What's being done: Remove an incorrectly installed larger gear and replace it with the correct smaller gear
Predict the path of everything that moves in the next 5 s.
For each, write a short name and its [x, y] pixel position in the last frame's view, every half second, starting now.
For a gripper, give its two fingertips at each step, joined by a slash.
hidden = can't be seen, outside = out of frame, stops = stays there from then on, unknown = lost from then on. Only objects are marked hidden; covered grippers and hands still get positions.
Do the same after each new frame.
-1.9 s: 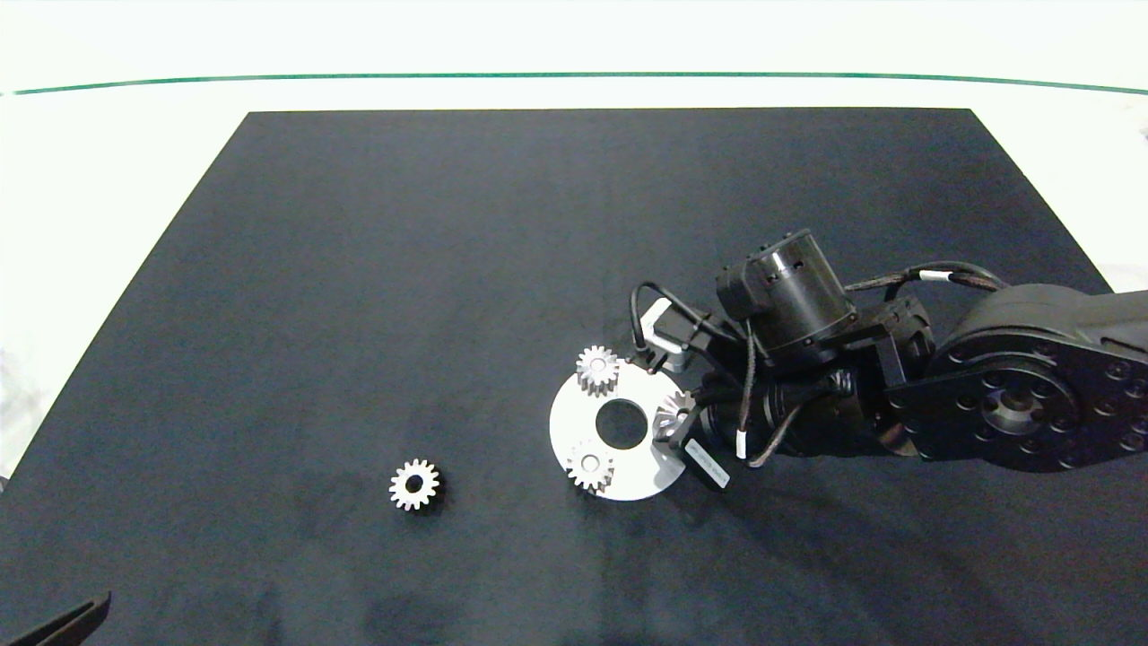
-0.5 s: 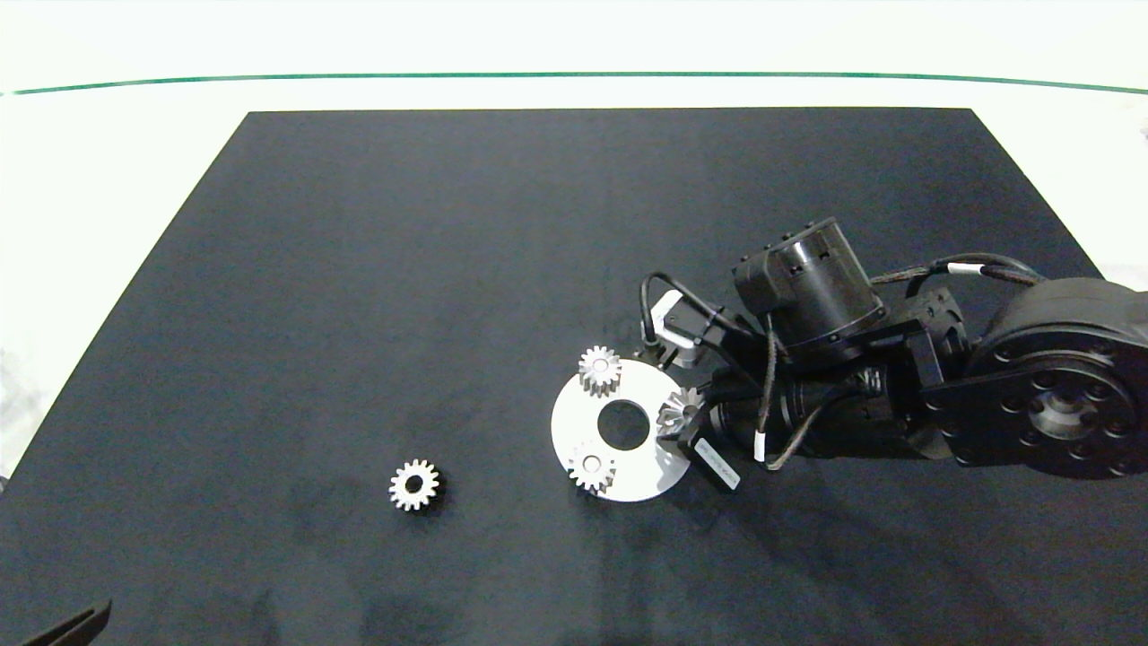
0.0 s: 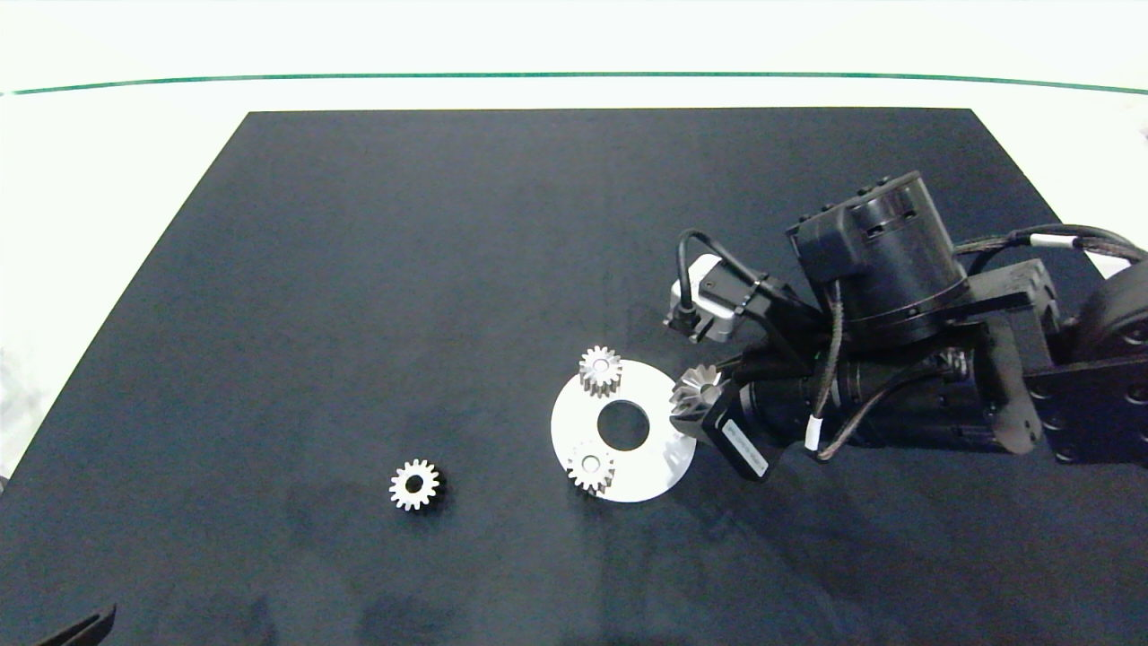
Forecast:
larger metal gear: [698, 393] [786, 377] [820, 404] [827, 412] [829, 418] stops
robot's left gripper: outside/[97, 610] outside/[93, 612] outside/[88, 616] outside/[83, 617] outside/[81, 614] outside [126, 540]/outside [252, 496]/[327, 616] [359, 479]/[432, 582] [392, 456]/[466, 542] [392, 447]/[467, 525]
robot's right gripper: [685, 400]/[701, 379] [775, 386]/[792, 370] [804, 412]/[822, 397] [803, 426]/[842, 397] [792, 437]/[865, 384] [846, 412]/[934, 360] [935, 390]/[1040, 340] [993, 376]/[1108, 326] [1004, 382]/[1122, 332] [1004, 395]/[1121, 345] [1006, 404]/[1121, 353]

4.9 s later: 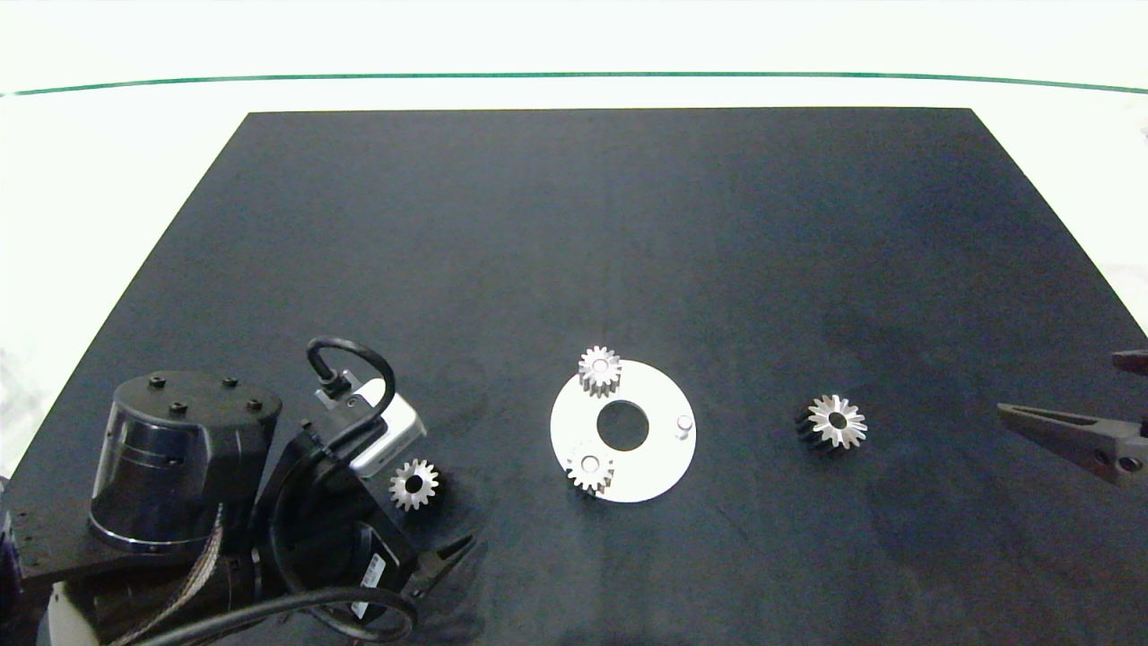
small metal gear: [416, 484] [416, 484] [416, 484] [416, 484] [416, 484] [416, 484] [416, 484] [416, 484] [415, 479] [424, 470] [468, 458]
robot's left gripper: [394, 449]/[468, 529] [375, 443]/[450, 515] [380, 449]/[451, 522] [387, 454]/[448, 516] [392, 465]/[441, 515] [400, 473]/[438, 512] [404, 473]/[431, 500] [409, 479]/[426, 495] [409, 479]/[423, 493] [410, 460]/[424, 473] [453, 460]/[467, 477]
robot's right gripper: [1005, 403]/[1121, 353] [1005, 406]/[1121, 356] [1002, 416]/[1116, 365] [1001, 417]/[1115, 366] [1003, 417]/[1117, 366] [1005, 422]/[1119, 370] [1005, 424]/[1118, 373] [1004, 427]/[1117, 375] [1007, 440]/[1120, 387] [1014, 438]/[1128, 386] [1066, 434]/outside

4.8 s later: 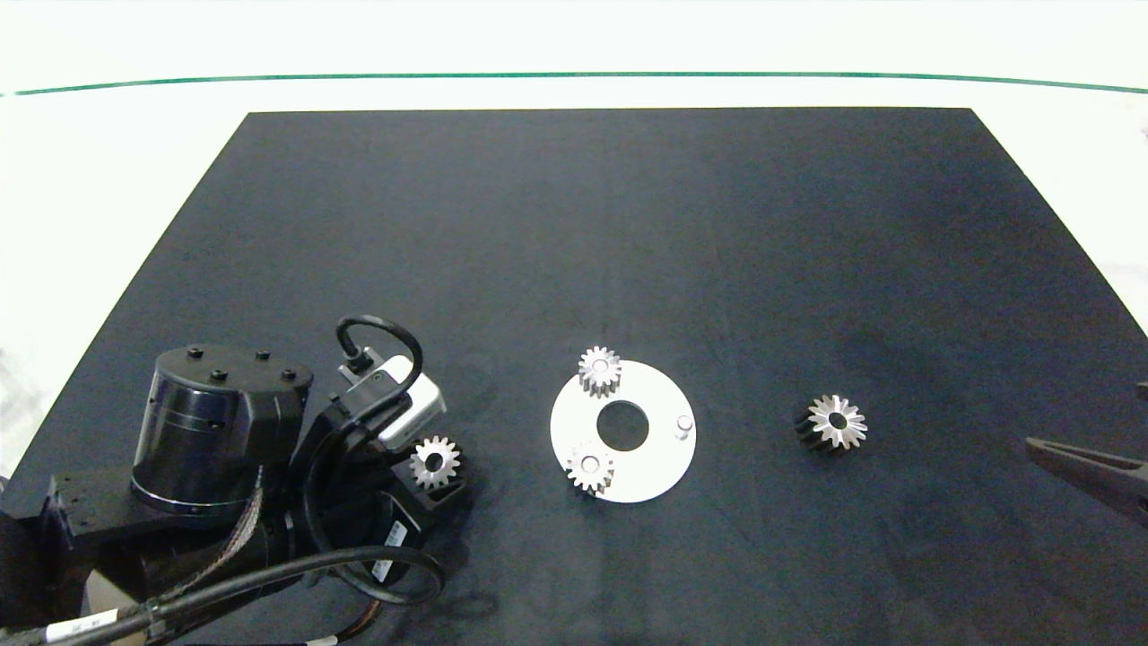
small metal gear: [436, 463] [517, 450] [597, 438] hidden hidden hidden hidden hidden hidden hidden hidden
robot's left gripper: [435, 456]/[449, 471] [497, 434]/[512, 453] [586, 417]/[600, 437] [649, 429]/[663, 450] [702, 427]/[716, 447] [710, 421]/[724, 441] [696, 413]/[709, 431] [680, 408]/[693, 426] [671, 411]/[684, 428] stops
robot's right gripper: [1039, 437]/outside [1108, 430]/outside outside outside outside outside outside outside outside outside outside

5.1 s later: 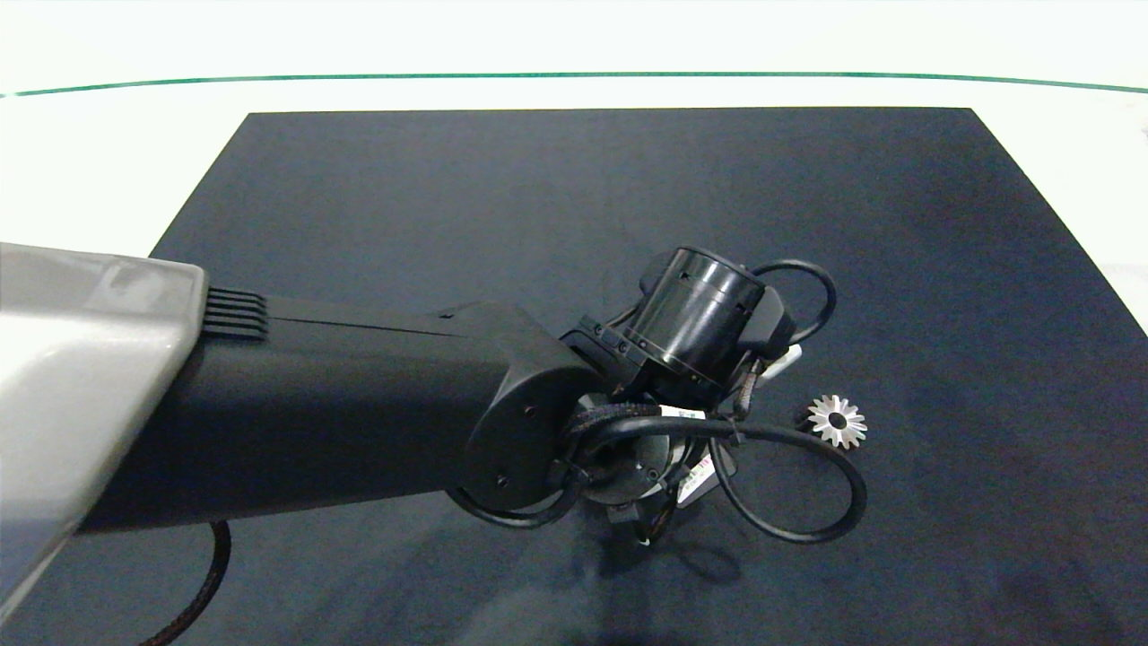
robot's left gripper: [669, 403]/[682, 420] [673, 405]/[686, 422] [679, 396]/[692, 413] [673, 404]/[686, 422] [684, 405]/[697, 422] [677, 396]/[690, 413] [688, 397]/[700, 415] [702, 404]/[714, 422] [688, 394]/[700, 411] [693, 387]/[705, 405] [682, 382]/[694, 399]

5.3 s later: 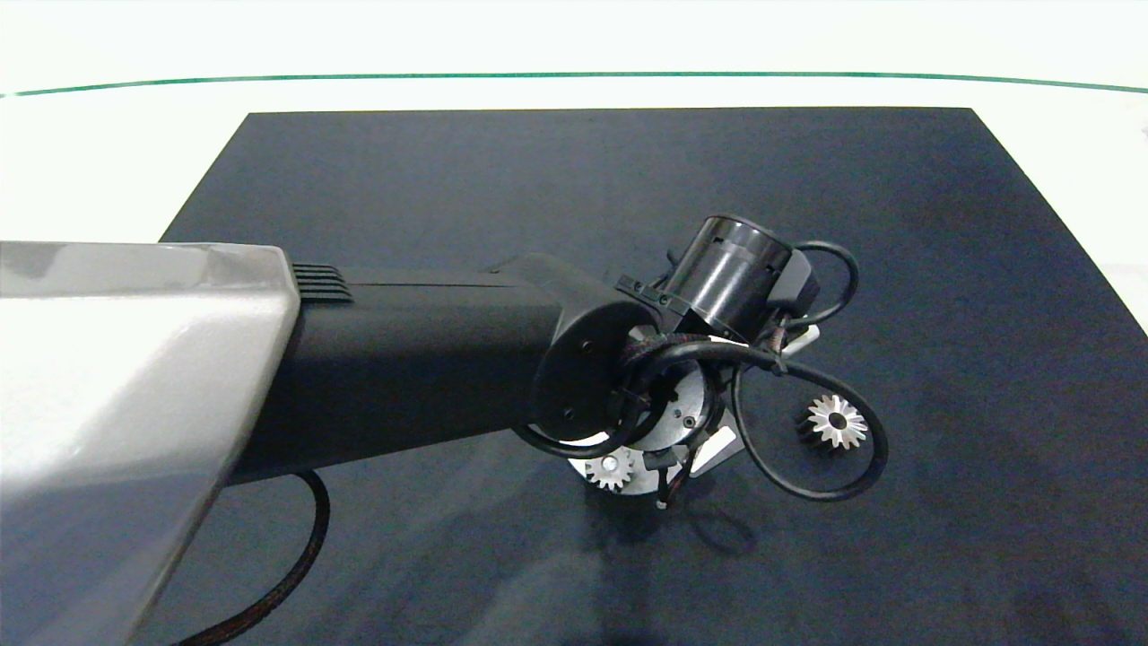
robot's left gripper: [679, 384]/[690, 401] [678, 389]/[689, 406] [677, 390]/[688, 407] [664, 383]/[675, 399] [668, 386]/[680, 402] [647, 353]/[704, 438] [640, 358]/[696, 447] [650, 332]/[716, 434] [645, 319]/[706, 414] [627, 318]/[683, 409] [618, 345]/[668, 438]

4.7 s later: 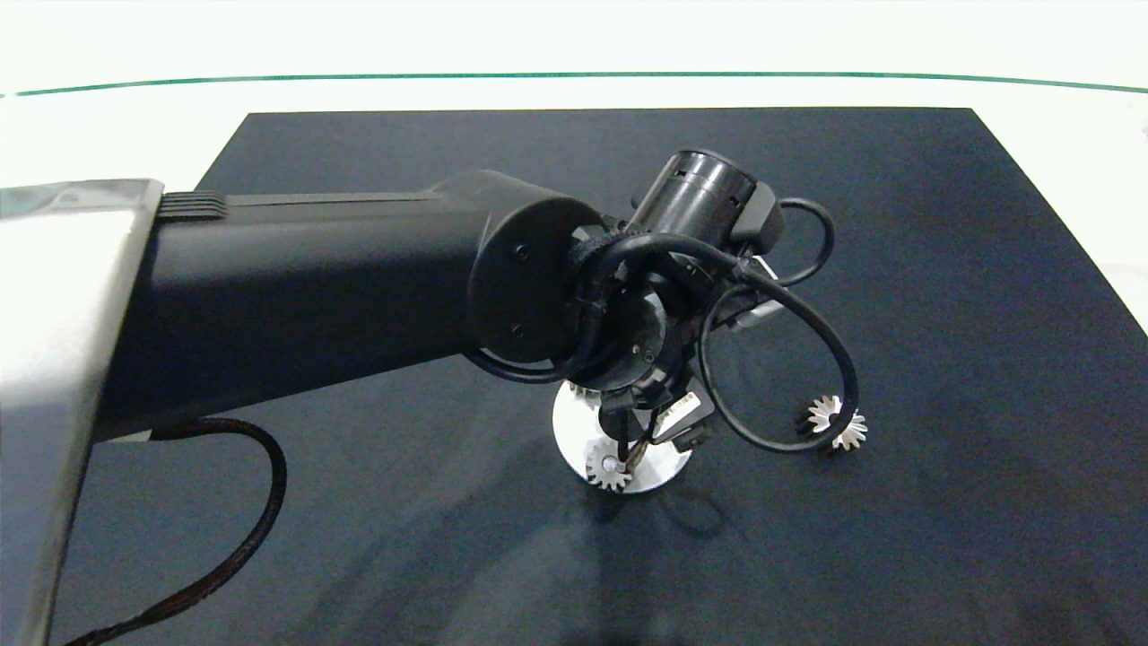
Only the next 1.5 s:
robot's left gripper: [627, 323]/[682, 413] [615, 352]/[664, 447] [591, 327]/[651, 434] [385, 211]/[478, 306]

